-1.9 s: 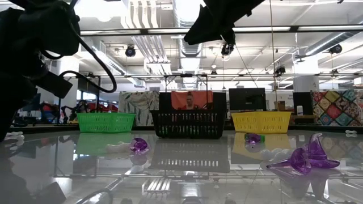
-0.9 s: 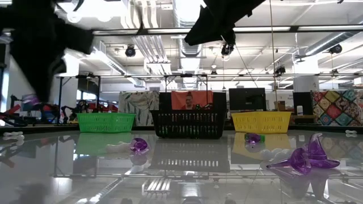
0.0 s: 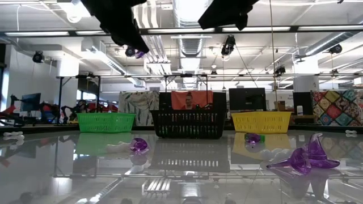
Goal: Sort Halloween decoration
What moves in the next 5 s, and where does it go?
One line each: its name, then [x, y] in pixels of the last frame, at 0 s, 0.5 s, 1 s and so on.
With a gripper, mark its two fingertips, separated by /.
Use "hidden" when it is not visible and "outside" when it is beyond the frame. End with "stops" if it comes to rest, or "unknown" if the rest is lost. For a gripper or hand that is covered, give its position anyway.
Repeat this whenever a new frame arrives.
purple witch hat: [140, 54] [121, 78] [109, 93] hidden hidden hidden hidden hidden hidden hidden hidden
robot's left gripper: [146, 52]/[146, 52] [125, 86]/[125, 86] [109, 93]/[110, 93] [116, 89]/[118, 89] [141, 52]/[142, 50] [142, 39]/[142, 36] stops
robot's right gripper: [200, 25]/[202, 28] [202, 27]/[204, 31] [202, 27]/[204, 31] [208, 35]/[210, 39] [253, 76]/[257, 80] [323, 97]/[327, 100] outside outside outside outside outside

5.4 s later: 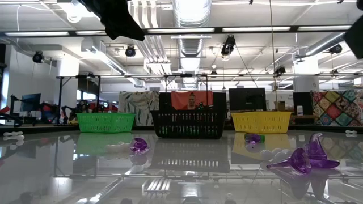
purple witch hat: hidden hidden [172, 59] [148, 60] hidden hidden hidden hidden hidden hidden hidden
robot's left gripper: [142, 39]/[142, 37] [151, 31]/[151, 28] [145, 23]/[145, 20] [124, 5]/[123, 1] [111, 2]/outside [110, 1]/outside [110, 1]/outside [109, 4]/[108, 1] [103, 40]/[102, 36] [25, 95]/[18, 92] [21, 121]/[16, 121]
robot's right gripper: outside [324, 89]/[324, 90] [171, 65]/[171, 65] [149, 62]/[149, 62] [130, 77]/[130, 77] [116, 85]/[116, 85] [118, 93]/[120, 94] [118, 88]/[123, 90] [137, 69]/[141, 71] [164, 43]/[167, 46] [169, 44]/[172, 47]

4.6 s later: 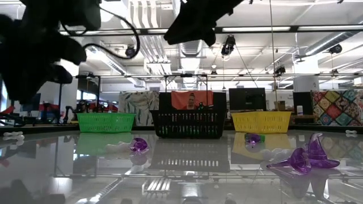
white toy bone: [14, 138] [14, 138] [17, 137] [21, 136] [24, 135] hidden hidden hidden hidden hidden hidden
robot's left gripper: [19, 103]/[11, 100] [23, 123]/[17, 123] [24, 133]/[11, 134] [15, 141]/[2, 143] [24, 136]/[24, 136] [113, 54]/[113, 54] outside [172, 7]/[172, 7] [174, 6]/[174, 6] [177, 9]/[177, 9] [179, 8]/[179, 8]
robot's right gripper: [166, 40]/[169, 44] [169, 43]/[172, 47] [169, 44]/[172, 47] [169, 44]/[172, 47] [172, 43]/[174, 46] [177, 42]/[178, 45] [161, 23]/[163, 29] [161, 20]/[163, 28] [161, 21]/[163, 29] [159, 18]/[162, 25] [159, 17]/[161, 23]

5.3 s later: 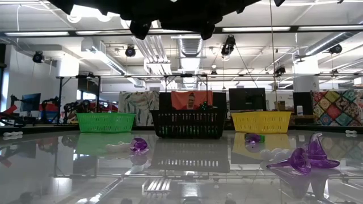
robot's left gripper: [177, 13]/[177, 13] [176, 16]/[176, 16] [174, 23]/[173, 17] [140, 41]/[139, 37] [141, 47]/[140, 44] [137, 53]/[136, 50] [137, 53]/[136, 50] [138, 53]/[136, 50] [136, 55]/[134, 52] stops
robot's right gripper: [160, 19]/[162, 25] [163, 25]/[163, 25] [164, 29]/[164, 29] [220, 87]/[221, 87] [246, 105]/[250, 105] [236, 99]/[242, 99] [225, 71]/[230, 75] [253, 92]/[260, 96] [248, 121]/[255, 121] [249, 135]/[255, 134] [248, 137]/[248, 137]

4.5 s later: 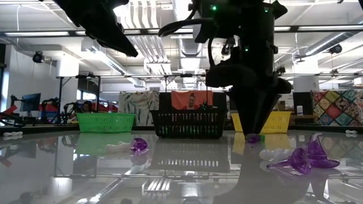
small green toy: [255, 138] [258, 137] [249, 98] [211, 78] [175, 85] hidden hidden hidden hidden hidden hidden
robot's left gripper: [136, 55]/[134, 53] [136, 55]/[134, 53] [136, 55]/[134, 53] [135, 56]/[133, 53] [124, 64]/[120, 60] [116, 61]/[110, 54] [76, 50]/[60, 33] outside outside outside [1, 144]/outside
robot's right gripper: [249, 135]/[255, 134] [248, 137]/[248, 137] [247, 101]/[247, 101] [185, 57]/[186, 57] [171, 80]/[171, 80] [170, 83]/[175, 84] [180, 54]/[183, 60] [215, 27]/[213, 39] [231, 26]/[228, 40] [230, 32]/[228, 43] [229, 33]/[227, 44]

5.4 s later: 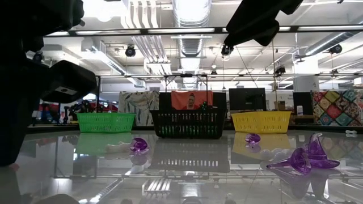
white toy bone: hidden [3, 162] [7, 160] [69, 54] hidden hidden hidden hidden hidden hidden hidden
robot's left gripper: outside [4, 171]/outside [7, 163]/[6, 163] [70, 58]/[70, 58] outside outside outside outside [227, 9]/[227, 9] [244, 41]/[244, 41] [256, 79]/[256, 79]
robot's right gripper: [229, 33]/[227, 44] [229, 33]/[227, 44] [229, 32]/[227, 44] [231, 31]/[228, 42] outside outside outside outside outside outside outside

